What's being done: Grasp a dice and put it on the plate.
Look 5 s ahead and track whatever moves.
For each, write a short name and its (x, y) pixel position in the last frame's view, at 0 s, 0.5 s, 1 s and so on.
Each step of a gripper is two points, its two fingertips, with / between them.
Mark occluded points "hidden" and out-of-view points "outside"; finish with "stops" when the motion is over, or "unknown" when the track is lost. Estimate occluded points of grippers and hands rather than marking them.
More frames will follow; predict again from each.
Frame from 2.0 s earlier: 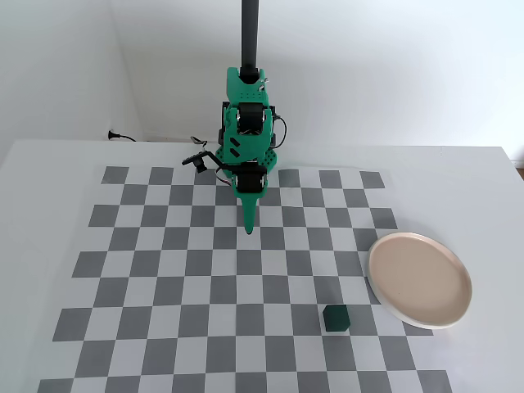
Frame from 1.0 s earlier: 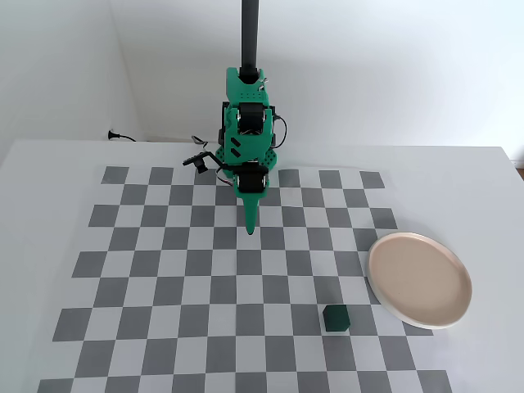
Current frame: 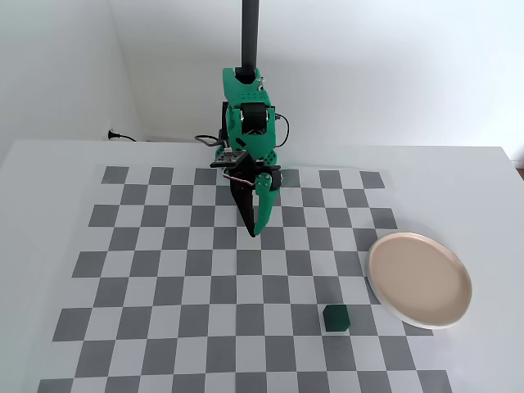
dark green cube: (336, 318) (336, 318) (336, 318) (336, 318) (336, 318) (336, 318) (336, 318) (336, 318) (334, 318) (345, 310) (381, 286)
gripper: (254, 238)/(254, 238) (268, 239)/(271, 239) (278, 240)/(309, 234) (286, 246)/(327, 237) (306, 276)/(348, 266) (326, 305)/(366, 293) (326, 324)/(364, 312) (322, 327)/(358, 317) (325, 328)/(342, 323) (326, 327)/(342, 322) (370, 300)/(384, 292)

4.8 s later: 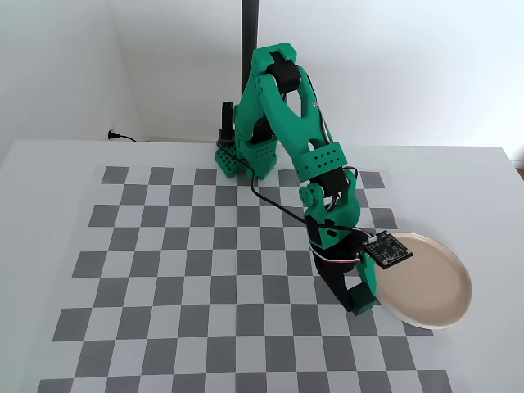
dark green cube: (361, 299) (410, 268) (415, 270) (420, 273) stops
gripper: (351, 312)/(366, 305) (400, 283)/(412, 274) (420, 281)/(430, 271) (417, 286)/(428, 275) (412, 284)/(429, 268) (420, 273)/(439, 255) (404, 261)/(428, 244) (333, 248)/(365, 237) (286, 238)/(320, 233) (267, 234)/(281, 232) (257, 237)/(257, 237)

